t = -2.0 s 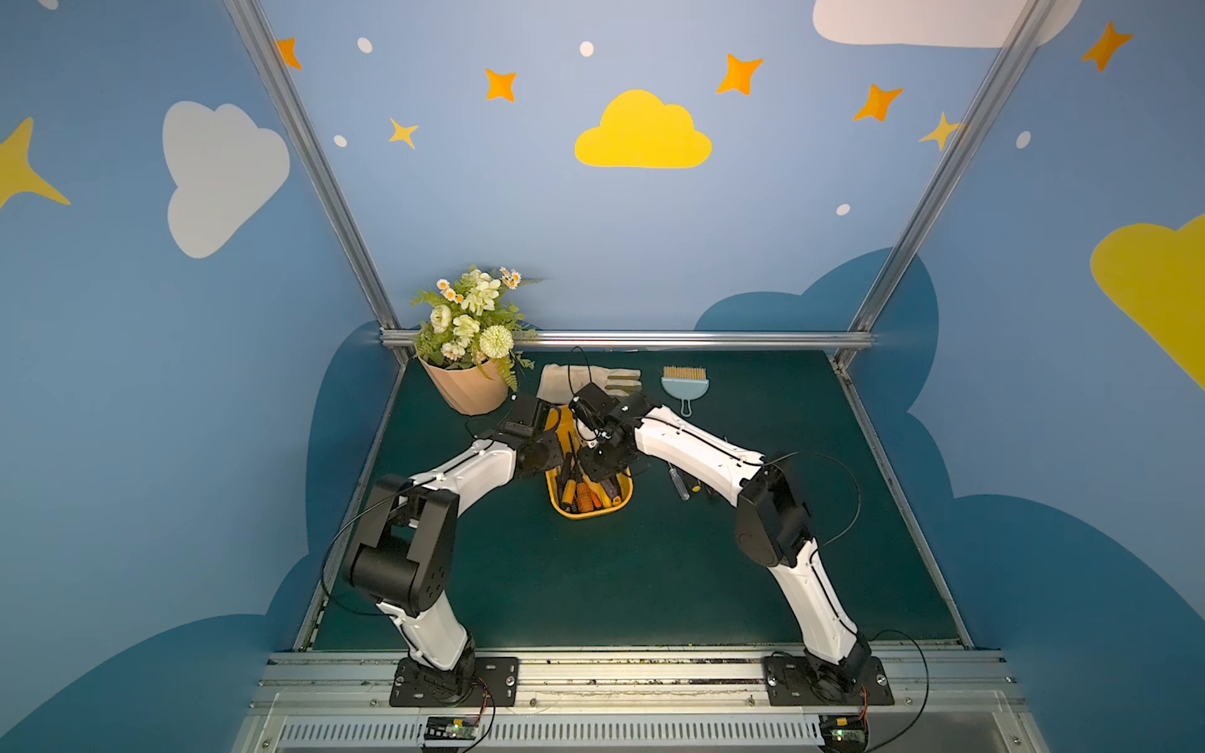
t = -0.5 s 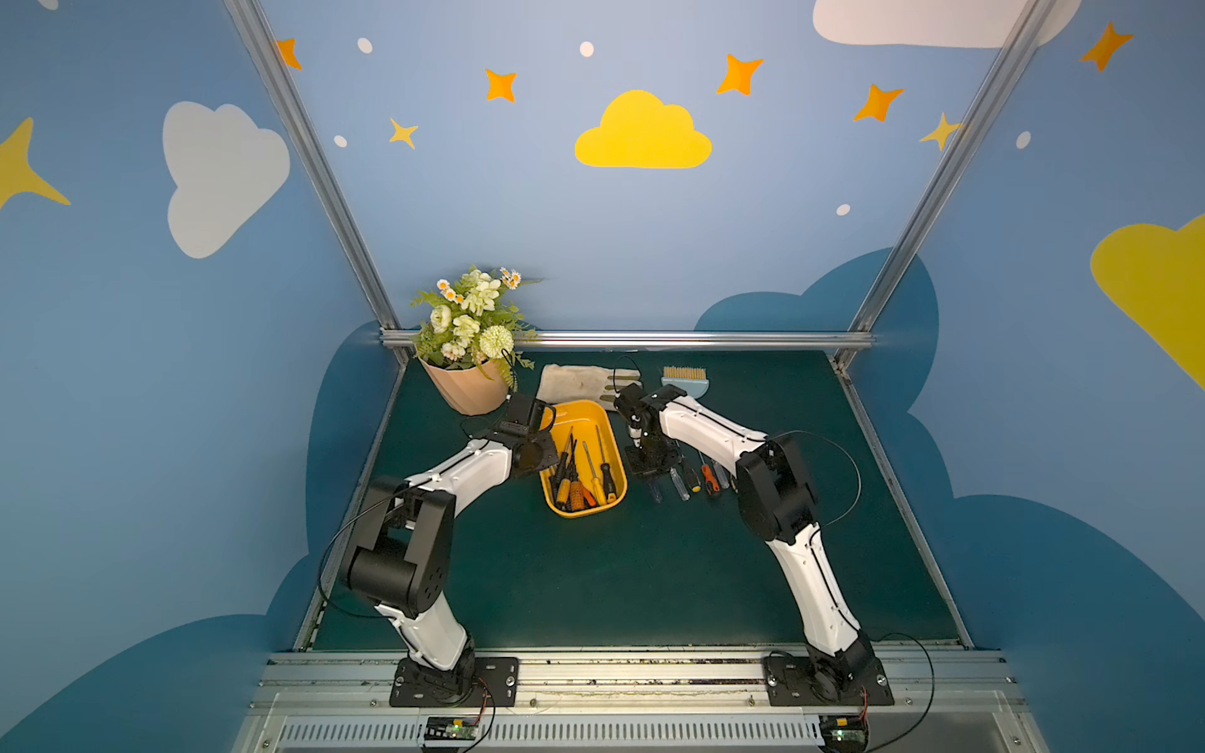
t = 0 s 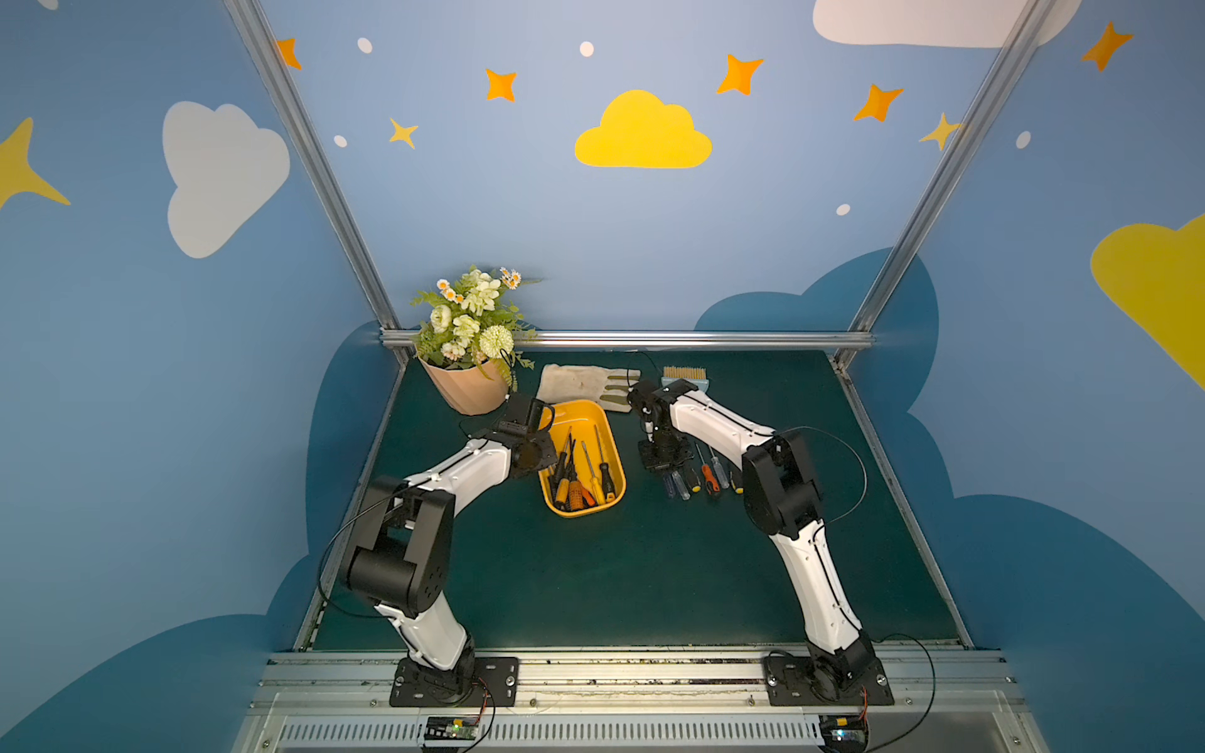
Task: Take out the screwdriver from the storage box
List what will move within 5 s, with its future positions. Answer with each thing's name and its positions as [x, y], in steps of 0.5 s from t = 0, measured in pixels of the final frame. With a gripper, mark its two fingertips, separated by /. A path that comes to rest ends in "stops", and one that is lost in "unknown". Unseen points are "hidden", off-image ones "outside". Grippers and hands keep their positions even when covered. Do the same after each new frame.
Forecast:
thick orange-handled screwdriver: [574, 480] [574, 480] [575, 478] [576, 476] [576, 476] [576, 482] [578, 483] [578, 484] [581, 484] [590, 477] [620, 460]
right gripper: [659, 471]/[668, 469] [661, 471]/[674, 469] [647, 467]/[661, 464] [634, 463]/[649, 459] [616, 463]/[631, 460] [578, 484]/[593, 484] [574, 487]/[589, 487] [572, 489]/[586, 489] [575, 489]/[587, 489] [584, 479]/[596, 479] [615, 462]/[627, 462]

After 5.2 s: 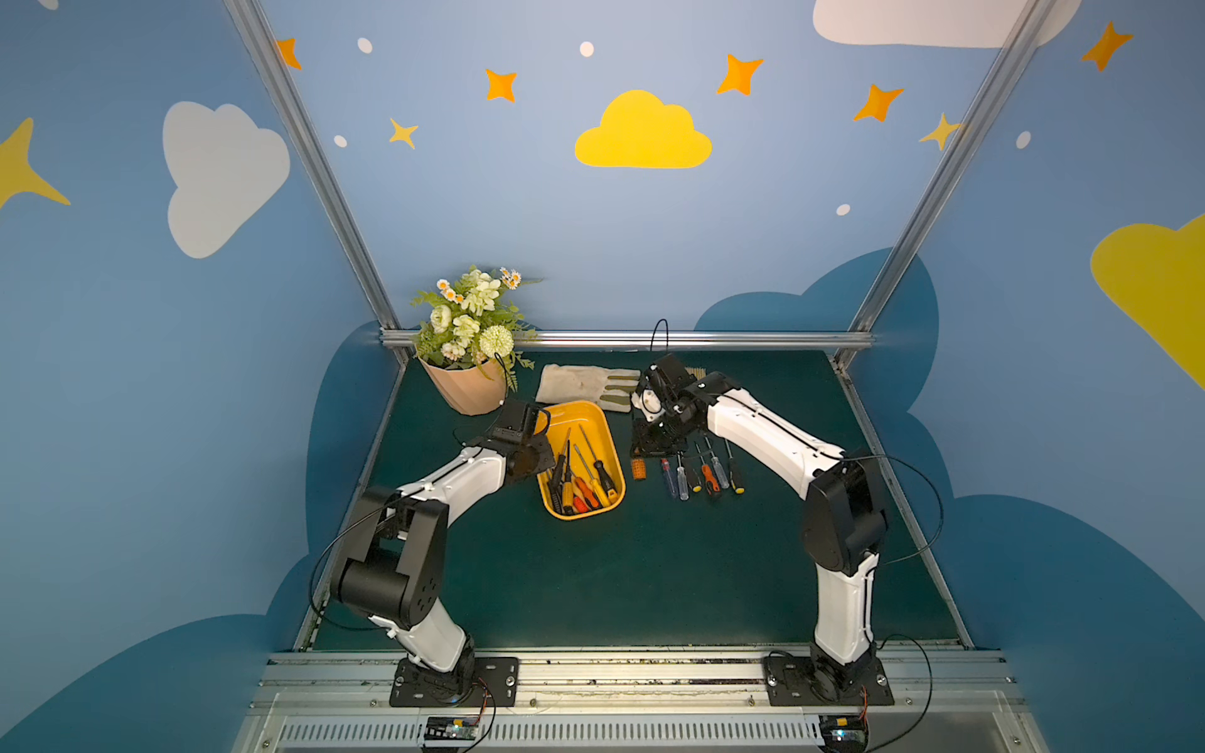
thick orange-handled screwdriver: [636, 452] [647, 460] [652, 467] stops
right gripper: [633, 456]/[644, 456] [641, 464]/[652, 463] [646, 471]/[657, 469] [651, 473]/[663, 470] [646, 469]/[661, 465] [631, 455]/[646, 452] [601, 470]/[616, 466] stops

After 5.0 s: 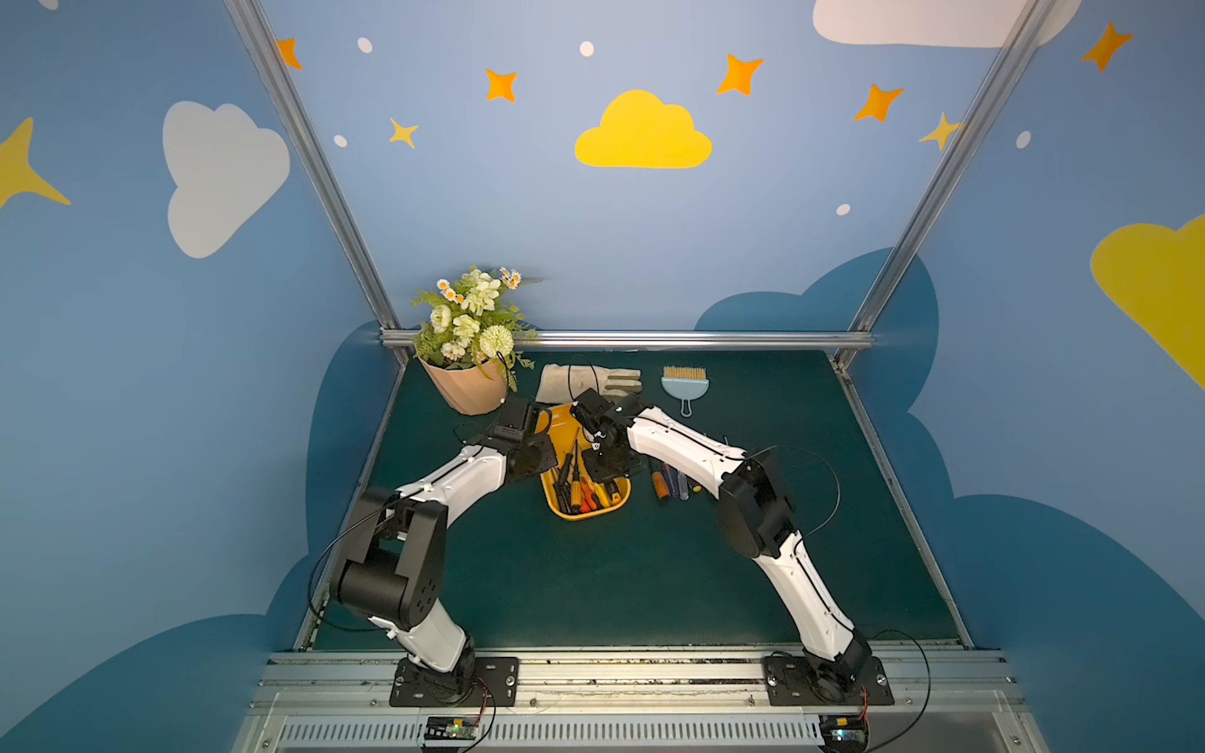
black screwdriver with yellow cap: [606, 469] [622, 448] [639, 449] [642, 469] stops
right gripper: [604, 478]/[614, 474] [620, 459]/[629, 455] [637, 458]/[647, 454] [638, 476]/[650, 473] [638, 476]/[650, 473] [633, 464]/[648, 460] [613, 453]/[628, 451] [587, 482]/[602, 478] [589, 493]/[602, 487] stops

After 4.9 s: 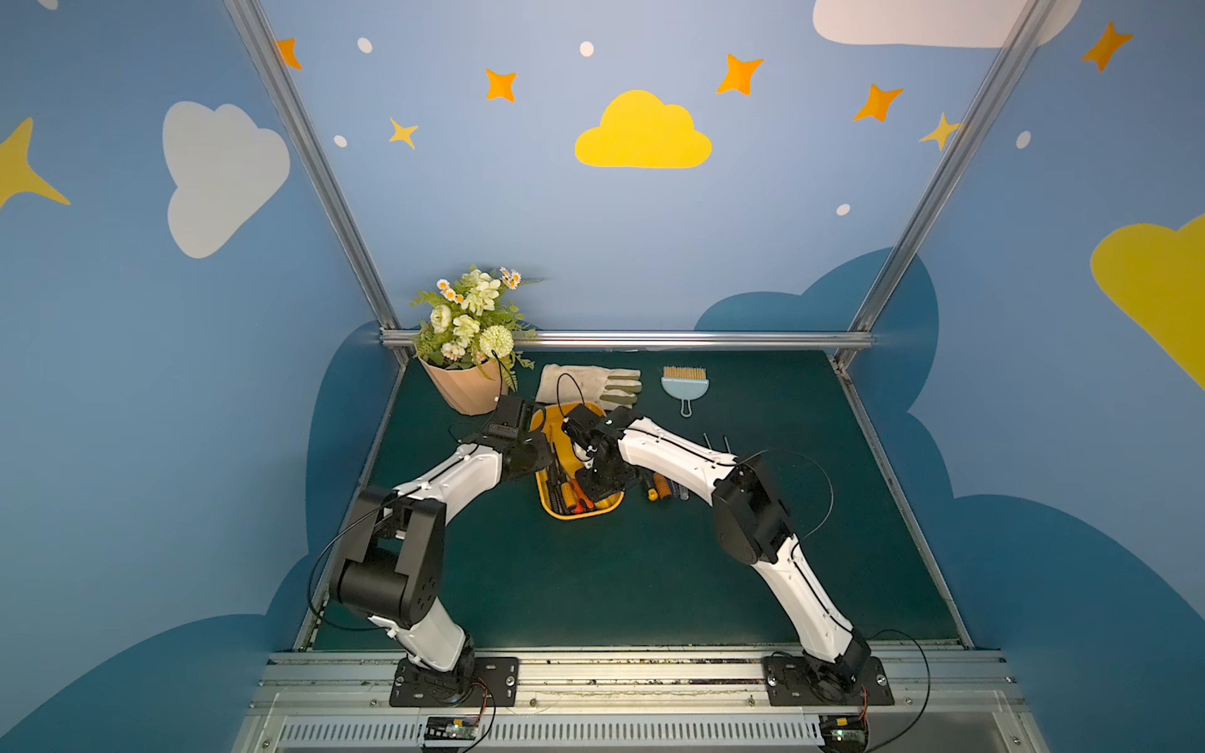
yellow-handled screwdriver: [595, 474] [606, 448] [667, 441] [739, 452] [754, 465] [742, 467] [738, 466] stops
right gripper: [595, 497]/[602, 493] [602, 471]/[610, 467] [664, 454]/[671, 451] [737, 460]/[744, 458] [750, 467]/[760, 465] [739, 470]/[748, 468] [734, 470]/[743, 468] [730, 469]/[741, 467] [720, 466]/[734, 465] [679, 455]/[692, 453] [639, 449]/[652, 448]

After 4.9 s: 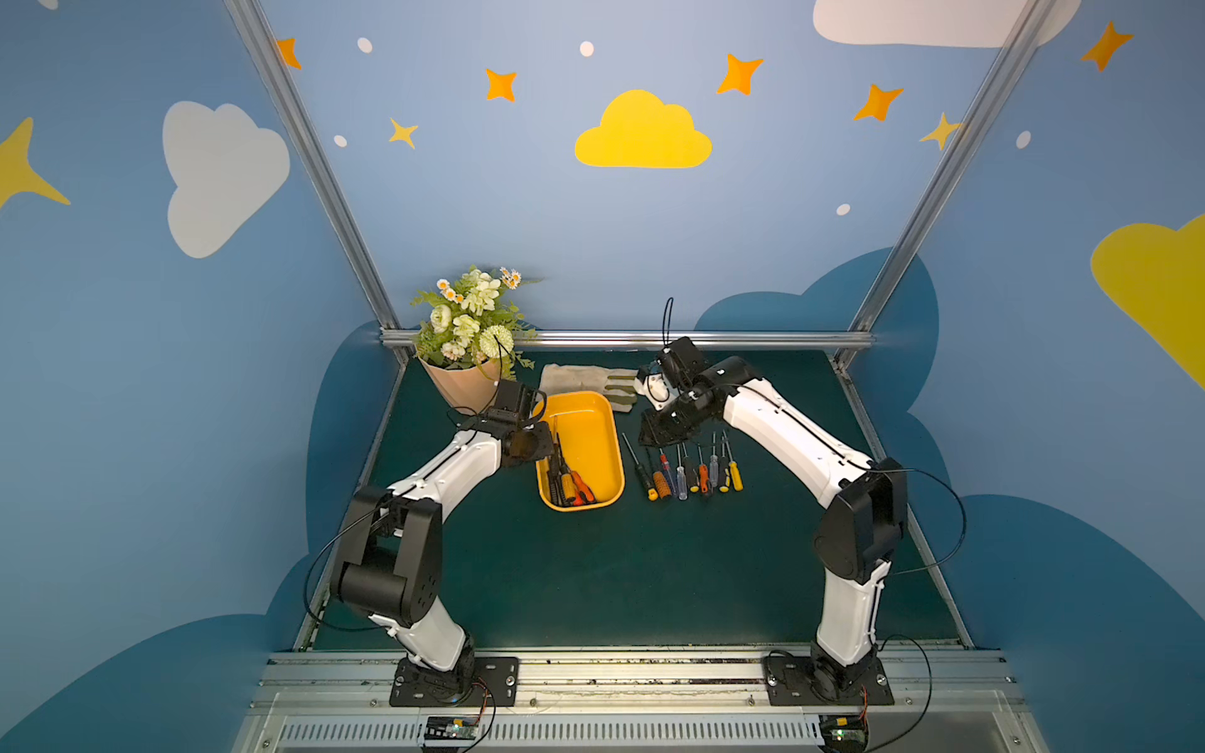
yellow storage box: [580, 450] [577, 455] [573, 460] [572, 460] [572, 459] [572, 457] [564, 457] [556, 457] stops
amber and black screwdriver: [563, 467] [568, 473] [573, 479] [578, 480] [583, 480] [587, 480] [599, 474] [610, 468] [620, 463] stops
left gripper: [544, 454]/[537, 457] [545, 457]/[537, 460] [546, 461]/[537, 463] [546, 461]/[537, 463] [546, 460]/[537, 462] [546, 459]/[537, 461] [537, 460]/[528, 462] [529, 461]/[519, 463] stops
right gripper: [646, 446]/[659, 444] [612, 461]/[626, 461] [579, 475]/[592, 477] [576, 483]/[588, 483] [580, 489]/[592, 487] [584, 495]/[595, 491] [596, 488]/[608, 485] [609, 482]/[621, 478] [620, 477]/[631, 473] stops

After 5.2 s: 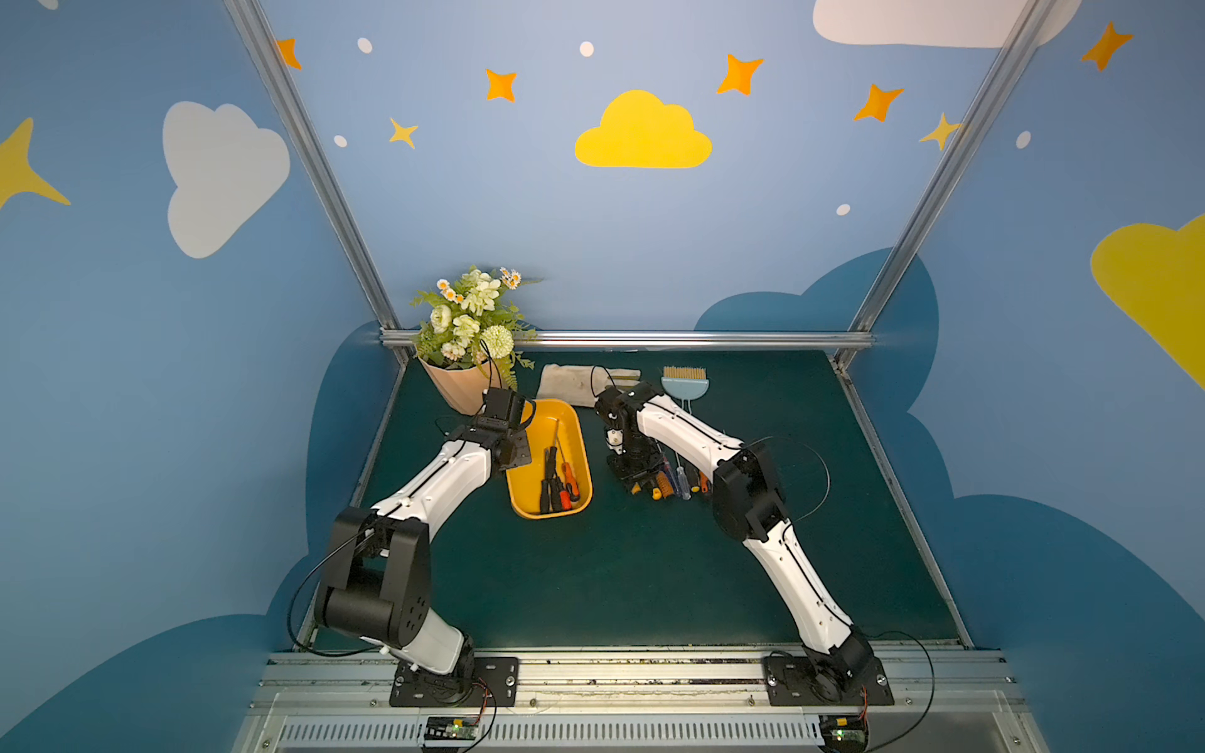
slim black screwdriver: [552, 465] [552, 465] [559, 459] [561, 459] [563, 459] [565, 459] [567, 459] [569, 459] [570, 454] [582, 447] [593, 455]
right gripper: [625, 482]/[638, 478] [619, 473]/[635, 469] [602, 450]/[618, 448] [587, 456]/[602, 455] [572, 462]/[587, 461] [560, 467]/[574, 467] [563, 467]/[573, 467] [565, 467]/[573, 467] [568, 466]/[576, 466] [582, 462]/[590, 460] [594, 469]/[601, 466]

